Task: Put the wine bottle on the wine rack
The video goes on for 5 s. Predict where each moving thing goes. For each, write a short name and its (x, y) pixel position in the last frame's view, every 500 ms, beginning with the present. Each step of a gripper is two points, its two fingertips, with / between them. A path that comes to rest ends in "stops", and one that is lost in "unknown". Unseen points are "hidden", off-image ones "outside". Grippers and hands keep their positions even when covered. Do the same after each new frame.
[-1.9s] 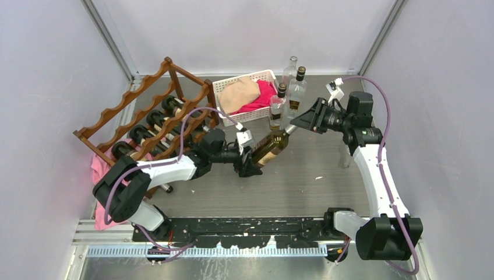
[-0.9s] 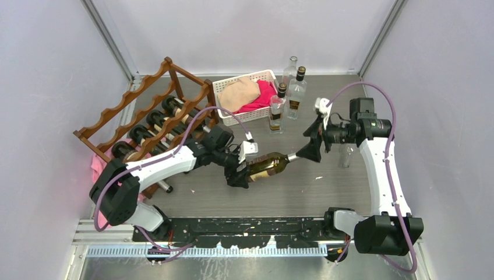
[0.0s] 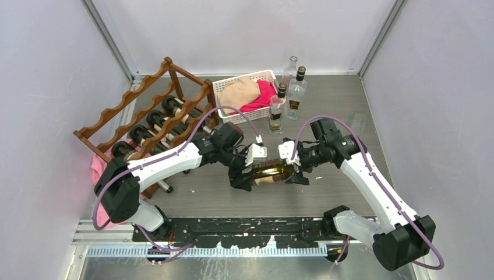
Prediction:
dark green wine bottle: (273, 171) (272, 172) (272, 170) (268, 170) (263, 168) (255, 166) (254, 166) (245, 167) (226, 168) (206, 170) (191, 169)
robot's left gripper: (252, 172)/(252, 189) (251, 172)/(251, 189) (251, 164)/(251, 187) (240, 153)/(243, 179) (190, 103)/(212, 118) (163, 112)/(181, 122) (175, 119)/(178, 121) (179, 116)/(182, 119) (182, 113)/(185, 116) (176, 98)/(197, 111) (144, 107)/(173, 114)
robot's right gripper: (285, 182)/(281, 157) (283, 179)/(281, 159) (284, 180)/(283, 159) (284, 182)/(287, 163) (279, 180)/(284, 162) (271, 180)/(275, 161) (270, 179)/(275, 161) (271, 178)/(277, 160) (264, 179)/(269, 161) (229, 183)/(233, 165) (205, 179)/(211, 163)

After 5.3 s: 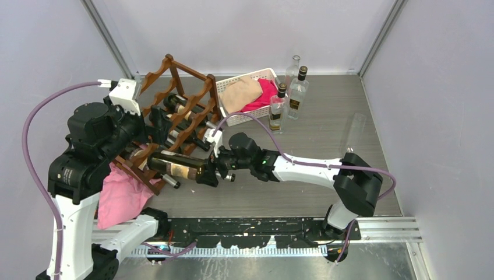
dark green wine bottle: (182, 167) (167, 165) (150, 159) (140, 153) (136, 149) (133, 146) (132, 144) (131, 144) (130, 144) stops
robot's left gripper: (144, 114)/(173, 120) (137, 119)/(166, 124) (123, 119)/(155, 126) (111, 121)/(145, 128) (109, 124)/(141, 132) (109, 128)/(140, 136) (109, 130)/(140, 138) (109, 131)/(140, 138) (110, 131)/(141, 138) (113, 136)/(143, 136) (114, 136)/(143, 136)
robot's right gripper: (197, 180)/(205, 165) (174, 176)/(185, 161) (154, 172)/(168, 158) (145, 170)/(161, 156) (140, 168)/(156, 153) (137, 161)/(154, 148) stops

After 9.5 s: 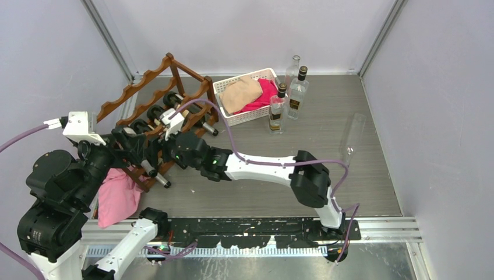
robot's left gripper: (119, 132)/(145, 132) (119, 135)/(145, 134) (119, 136)/(145, 136) (119, 136)/(145, 136) (119, 136)/(145, 136) (119, 137)/(145, 137) (120, 137)/(146, 138) (123, 139)/(148, 140) (122, 139)/(148, 140) (124, 138)/(150, 140) (135, 131)/(162, 134)
robot's right gripper: (141, 151)/(158, 140) (140, 171)/(156, 160) (141, 174)/(154, 166) (143, 174)/(154, 168) (146, 172)/(155, 168) (150, 171)/(157, 166) (151, 173)/(158, 167) (150, 175)/(157, 170) (147, 174)/(154, 169) (143, 179)/(159, 163) (162, 182)/(172, 159)

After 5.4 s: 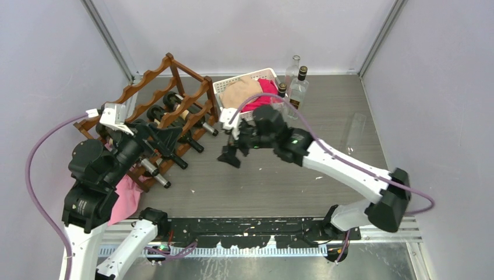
clear unlabelled glass bottle: (353, 138) (353, 138) (353, 138) (353, 138) (353, 138) (353, 138) (353, 138) (354, 138) (350, 135) (343, 133) (332, 137)
robot's left gripper: (159, 122)/(181, 125) (189, 106)/(204, 106) (210, 101)/(225, 101) (202, 95)/(222, 99) (205, 101)/(225, 104) (204, 93)/(225, 96) (205, 89)/(224, 89) (206, 89)/(224, 88) (206, 90)/(224, 89) (212, 93)/(226, 90) (223, 102)/(237, 99)
robot's right gripper: (218, 159)/(224, 134) (272, 129)/(288, 111) (319, 108)/(344, 108) (342, 132)/(365, 137) (344, 136)/(367, 140) (344, 142)/(366, 147) (344, 144)/(363, 148) (345, 144)/(359, 147) (344, 136)/(358, 139) (335, 136)/(348, 140) (324, 139)/(335, 144)

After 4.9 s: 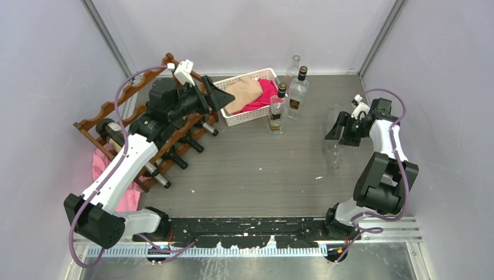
clear unlabelled glass bottle: (334, 135) (324, 141) (314, 146) (304, 152) (294, 157) (289, 158) (285, 157) (271, 152) (264, 146) stops
robot's left gripper: (220, 99)/(234, 97) (232, 110)/(245, 105) (245, 124)/(258, 117) (258, 142)/(274, 133) (267, 149)/(285, 138) (274, 144)/(289, 133) (272, 145)/(282, 136) (252, 139)/(260, 130) (244, 131)/(251, 122) stops
robot's right gripper: (326, 138)/(338, 143) (318, 144)/(327, 148) (308, 152)/(317, 153) (295, 164)/(303, 161) (290, 164)/(297, 160) (285, 166)/(291, 160) (283, 167)/(290, 159) (286, 171)/(293, 153) (286, 173)/(292, 150) (281, 168)/(287, 153) (274, 170)/(278, 158)

